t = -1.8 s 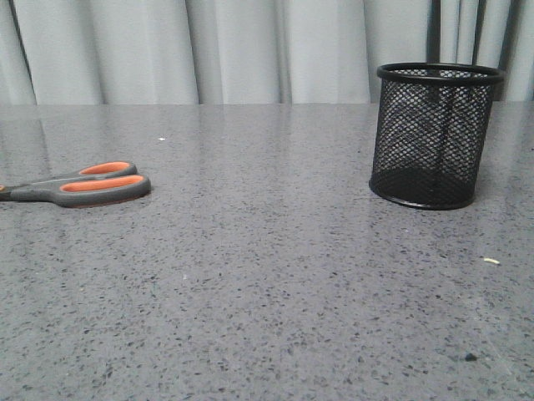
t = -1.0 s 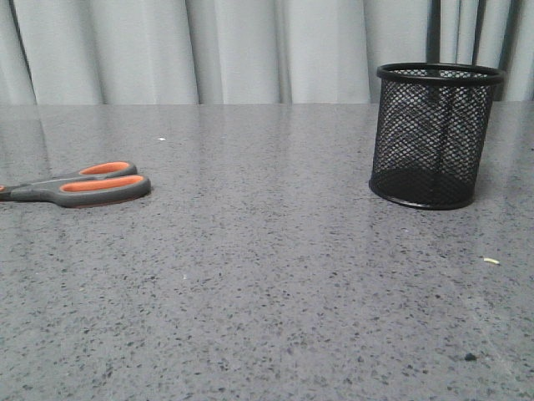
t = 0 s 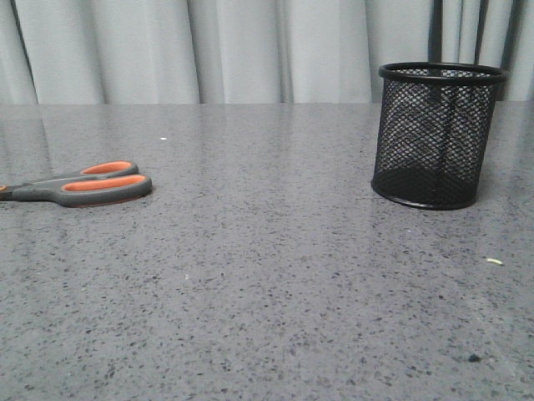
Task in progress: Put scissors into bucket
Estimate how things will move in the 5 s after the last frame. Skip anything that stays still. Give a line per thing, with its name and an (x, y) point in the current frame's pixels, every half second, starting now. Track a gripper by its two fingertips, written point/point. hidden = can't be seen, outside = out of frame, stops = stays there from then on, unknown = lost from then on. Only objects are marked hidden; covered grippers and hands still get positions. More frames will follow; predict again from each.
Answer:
black robot gripper: outside outside outside outside outside (9, 124)/(27, 112) (19, 156)/(40, 138) (29, 187)/(53, 163) (48, 192)/(70, 167) (51, 188)/(70, 166) (45, 179)/(62, 159)

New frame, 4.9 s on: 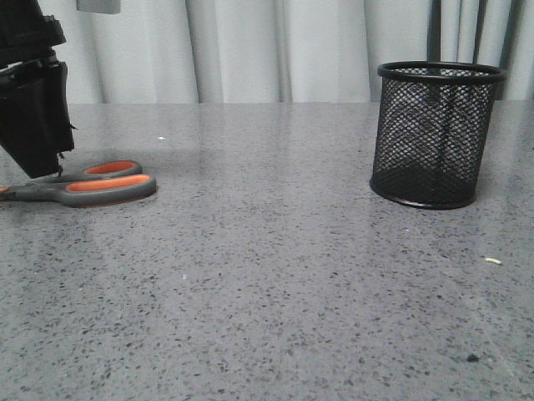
grey and orange scissors: (63, 188) (64, 187) (65, 187) (69, 185) (73, 183) (73, 183) hidden hidden hidden hidden hidden
black robot gripper: (44, 177)/(61, 157) (46, 188)/(64, 166) (49, 200)/(67, 175) (52, 205)/(68, 182) (51, 201)/(63, 183) (46, 199)/(58, 181) outside outside outside outside outside

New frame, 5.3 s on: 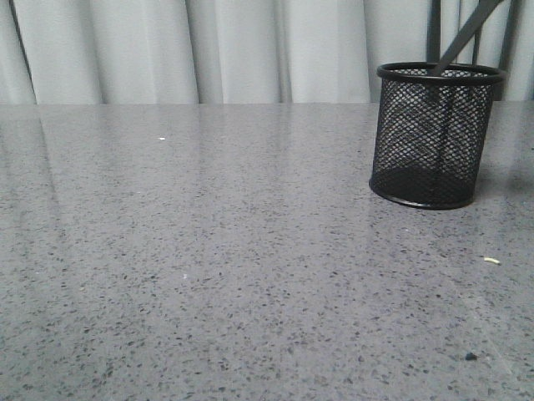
grey and orange scissors: (487, 5) (461, 63) (469, 67) stops

